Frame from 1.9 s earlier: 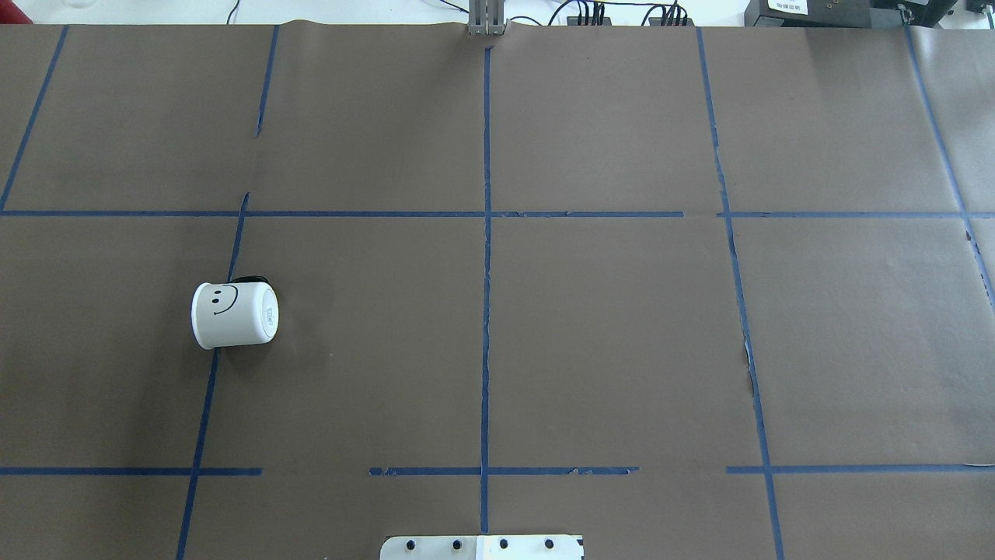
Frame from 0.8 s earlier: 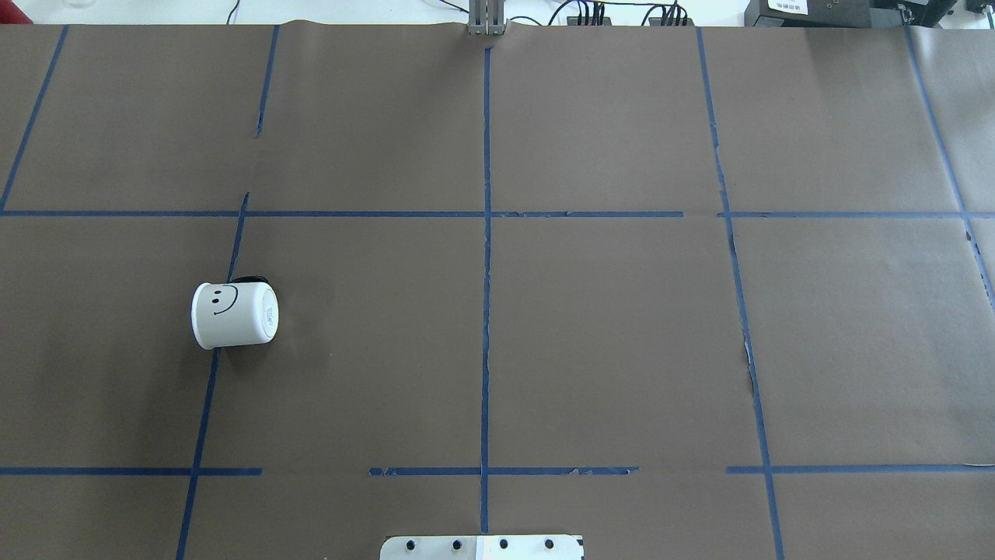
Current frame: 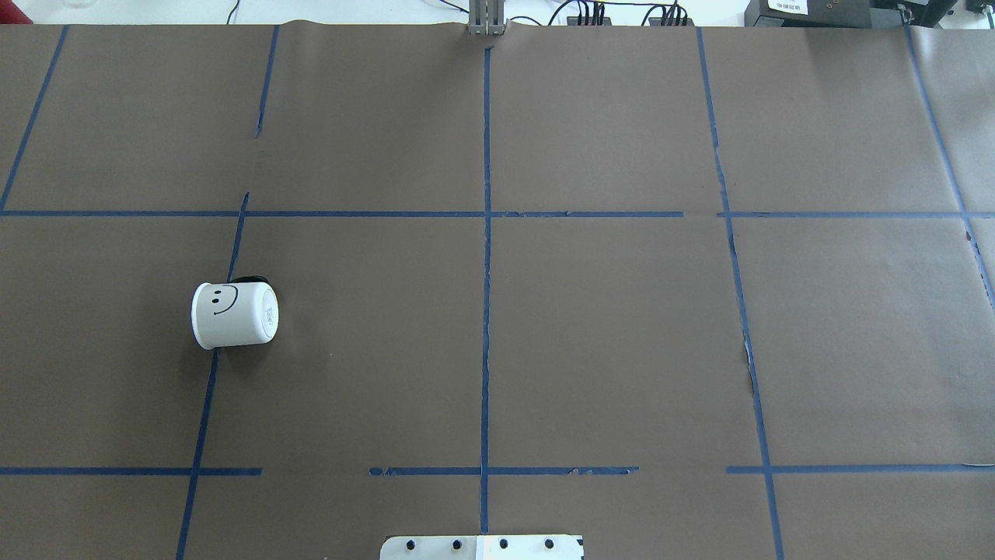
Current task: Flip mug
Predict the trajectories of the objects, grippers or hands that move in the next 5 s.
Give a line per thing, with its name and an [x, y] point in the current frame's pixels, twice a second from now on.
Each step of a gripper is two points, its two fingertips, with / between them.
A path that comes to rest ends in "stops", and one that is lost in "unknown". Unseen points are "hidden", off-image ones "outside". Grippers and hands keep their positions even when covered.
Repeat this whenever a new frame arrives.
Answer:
white mug with smiley face: [235, 313] [235, 313] [235, 313] [235, 313] [235, 313] [235, 313] [235, 313] [235, 312] [235, 312] [255, 300] [317, 279]
robot's left gripper: outside outside [16, 153]/[65, 152] [119, 219]/[149, 201] [152, 259]/[168, 241] [179, 290]/[192, 275] [204, 308]/[218, 294] [218, 311]/[229, 300] [231, 305]/[233, 304] [247, 295]/[247, 294] [333, 255]/[335, 253]

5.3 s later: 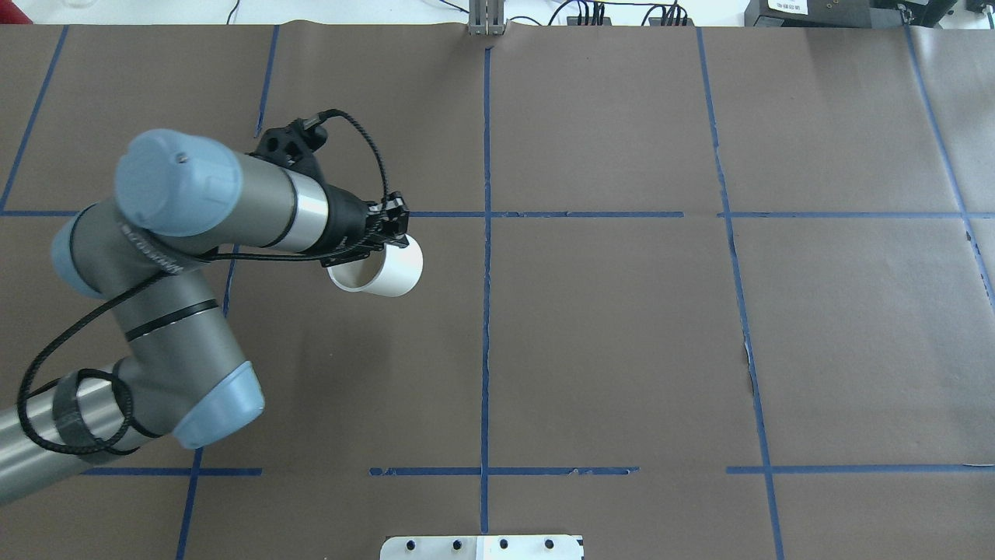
white mug with smiley face: [375, 264] [446, 287] [464, 305] [473, 318] [476, 322] stops
robot's left gripper: [401, 242]/[404, 241] [474, 270]/[477, 268] [492, 306]/[495, 305] [498, 307]/[501, 306] [498, 312]/[503, 310] [486, 320]/[526, 308] [441, 276]/[508, 261] [303, 182]/[374, 178] [59, 93]/[131, 105] outside outside

